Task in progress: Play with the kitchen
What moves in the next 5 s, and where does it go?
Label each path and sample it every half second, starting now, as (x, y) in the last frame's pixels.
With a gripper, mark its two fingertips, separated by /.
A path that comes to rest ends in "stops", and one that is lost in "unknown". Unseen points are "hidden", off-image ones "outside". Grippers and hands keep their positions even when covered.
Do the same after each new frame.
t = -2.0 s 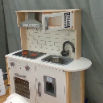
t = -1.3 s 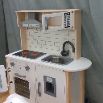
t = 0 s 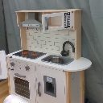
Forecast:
white robot gripper: (12, 57)/(13, 70) (12, 52)/(13, 66) (12, 47)/(13, 61) (12, 39)/(14, 53) (12, 34)/(14, 47) (8, 25)/(12, 39) (7, 20)/(11, 35) (8, 18)/(13, 34) (13, 20)/(18, 36) (18, 21)/(23, 38) (26, 21)/(30, 37)

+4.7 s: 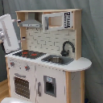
white robot gripper: (20, 21)/(25, 38) (29, 20)/(33, 37) (37, 19)/(41, 37) (45, 20)/(48, 37) (50, 21)/(52, 37) (52, 21)/(54, 36) (55, 22)/(56, 34) (57, 22)/(57, 30) (57, 20)/(58, 25) (58, 17)/(58, 20) (57, 17)/(57, 18)

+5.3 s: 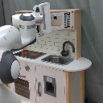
white toy microwave door: (58, 22) (56, 21) (56, 21) (56, 20) (56, 20) (58, 20) stops
white robot gripper: (56, 17)/(57, 18) (54, 23)/(54, 24) (51, 23)/(51, 24) (49, 21)/(49, 22) (47, 19)/(47, 21) (45, 18)/(46, 20) (43, 16)/(43, 17) (37, 15)/(38, 19) (35, 15)/(36, 20) (30, 17)/(32, 25) (25, 22)/(28, 32)

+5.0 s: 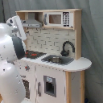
white robot gripper: (25, 22)/(28, 32) (20, 26)/(24, 39) (15, 31)/(20, 45) (11, 37)/(16, 51) (7, 45)/(12, 59) (7, 50)/(12, 64) (8, 53)/(12, 66) (10, 54)/(14, 67) (12, 54)/(15, 67) (13, 55)/(16, 68) (12, 56)/(15, 69)

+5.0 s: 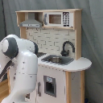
white robot gripper: (12, 56)/(15, 69) (10, 59)/(13, 71) (8, 61)/(11, 73) (6, 63)/(9, 75) (5, 65)/(8, 77) (5, 67)/(7, 79) (5, 69)/(7, 80) (6, 70)/(8, 82) (6, 71)/(9, 83) (8, 71)/(11, 83) (10, 70)/(13, 82)

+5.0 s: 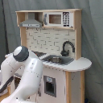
white robot gripper: (10, 70)/(13, 82) (11, 69)/(14, 80) (11, 68)/(14, 78) (11, 67)/(15, 76) (11, 65)/(14, 74) (11, 64)/(14, 72) (11, 64)/(14, 70) (11, 63)/(14, 68) (12, 63)/(14, 67) stops

